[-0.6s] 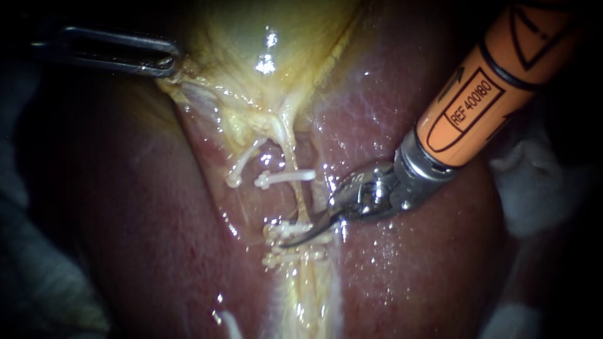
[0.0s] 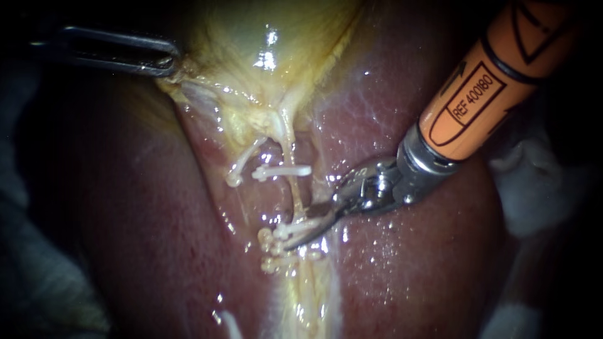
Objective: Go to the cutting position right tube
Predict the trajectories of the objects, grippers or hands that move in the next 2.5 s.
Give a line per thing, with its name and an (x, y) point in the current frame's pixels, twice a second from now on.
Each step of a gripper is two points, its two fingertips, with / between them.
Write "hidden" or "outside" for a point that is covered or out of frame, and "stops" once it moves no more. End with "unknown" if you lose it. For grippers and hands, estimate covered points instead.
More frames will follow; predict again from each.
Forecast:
right gripper: (285, 250)/(292, 217) (274, 235)/(269, 199) (253, 232)/(246, 196) (242, 238)/(233, 202) (243, 243)/(227, 205) (241, 238)/(224, 200)

